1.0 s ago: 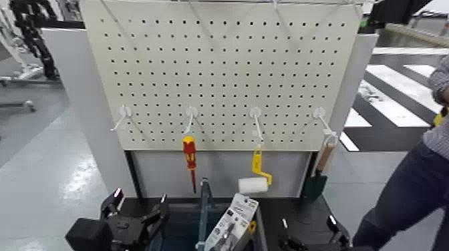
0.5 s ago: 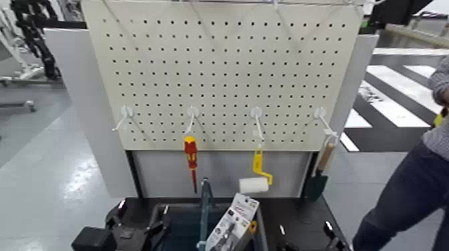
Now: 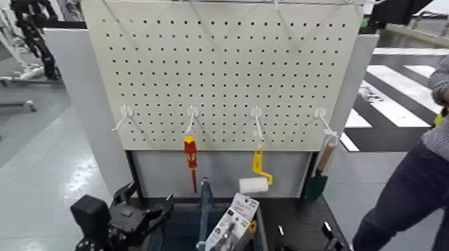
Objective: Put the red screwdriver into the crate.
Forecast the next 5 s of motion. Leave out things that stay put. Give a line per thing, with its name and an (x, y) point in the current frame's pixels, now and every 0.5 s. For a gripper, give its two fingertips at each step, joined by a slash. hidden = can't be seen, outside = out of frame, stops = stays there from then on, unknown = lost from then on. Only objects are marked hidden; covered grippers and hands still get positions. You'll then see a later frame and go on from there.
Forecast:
red and yellow screwdriver: (191, 158) (191, 158) (191, 158) (191, 158) (191, 158) (188, 160) (185, 159) (183, 156) (174, 163) (163, 173) (157, 187)
robot's left gripper: (135, 188)/(171, 199) (145, 169)/(177, 183) (161, 155)/(190, 170) (177, 147)/(201, 164) (192, 145)/(207, 156) (201, 150)/(203, 151) (200, 148)/(201, 149) (198, 145)/(199, 145) (187, 143)/(188, 144) (174, 151)/(175, 151) (172, 173)/(173, 173)

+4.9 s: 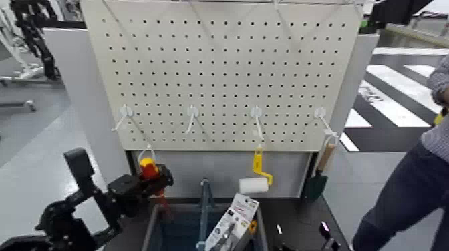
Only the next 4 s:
red and yellow screwdriver: (154, 182) (166, 206) (176, 221) (188, 226) (210, 242) (221, 249) stops
robot's left gripper: (171, 167)/(172, 168) (181, 193)/(182, 193) (191, 206)/(191, 206) (193, 208)/(196, 208) (181, 207)/(194, 207) (171, 197)/(188, 200) (142, 190)/(171, 196) (115, 210)/(155, 212) (108, 233)/(154, 230)

